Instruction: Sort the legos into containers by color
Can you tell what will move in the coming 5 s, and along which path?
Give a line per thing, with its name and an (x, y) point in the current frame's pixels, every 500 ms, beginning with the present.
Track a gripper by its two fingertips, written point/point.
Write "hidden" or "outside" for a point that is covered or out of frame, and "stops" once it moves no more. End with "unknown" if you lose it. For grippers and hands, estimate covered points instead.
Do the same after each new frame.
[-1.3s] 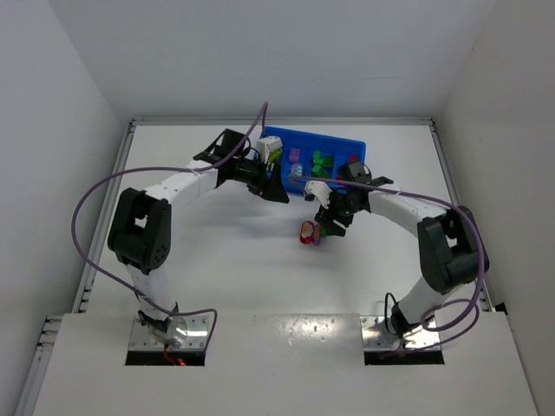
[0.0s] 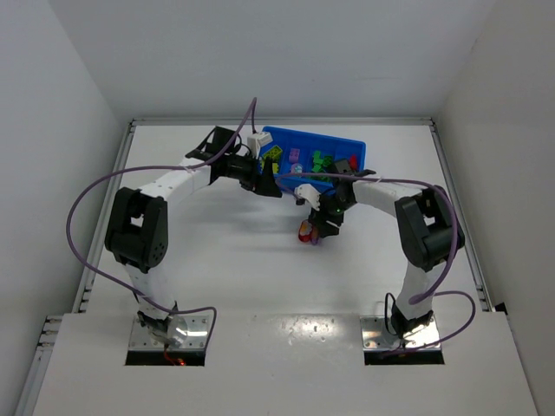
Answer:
red round lego with flower print: (305, 231) (302, 222) (294, 208) (283, 200) (278, 194) (278, 172) (283, 170) (273, 167) (269, 167) (276, 170) (281, 171)
purple rounded lego with orange print: (315, 234) (312, 224) (304, 212) (293, 204) (288, 198) (290, 174) (296, 171) (284, 168) (280, 168) (287, 172) (292, 176)
robot's left gripper: (269, 189)/(281, 195) (270, 189)/(282, 195) (276, 203)/(283, 205) (281, 198)/(284, 199) (282, 199)/(284, 198) (276, 174)/(278, 174) (292, 171)/(294, 171) (272, 163)/(276, 166) (269, 169)/(271, 171) (280, 168)/(281, 170) (285, 172)/(285, 174)
robot's right gripper: (321, 236)/(323, 221) (321, 234)/(321, 226) (308, 202)/(310, 193) (303, 208)/(306, 198) (298, 202)/(301, 192) (335, 226)/(339, 217) (340, 190)/(348, 185) (320, 163)/(331, 161) (309, 160)/(320, 158) (296, 177)/(299, 174) (286, 176)/(286, 175)

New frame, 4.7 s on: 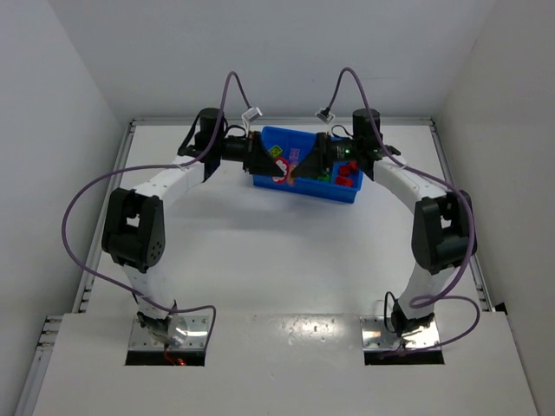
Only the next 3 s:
red round lego with flower print: (280, 171) (296, 164) (326, 149) (342, 168) (347, 171) stops
purple rounded lego with orange print: (291, 173) (313, 184) (356, 202) (378, 210) (374, 206) (335, 172) (300, 155)
robot's left gripper: (284, 171)/(284, 173) (282, 167)/(283, 169) (317, 141)/(321, 144) (336, 168)/(345, 172) (341, 154)/(358, 163) (268, 86)/(292, 95) (210, 143)/(235, 143)
robot's right gripper: (291, 174)/(294, 170) (296, 181)/(297, 180) (349, 201)/(354, 196) (373, 207)/(382, 203) (372, 202)/(381, 199) (325, 168)/(332, 165) (294, 140)/(301, 139)

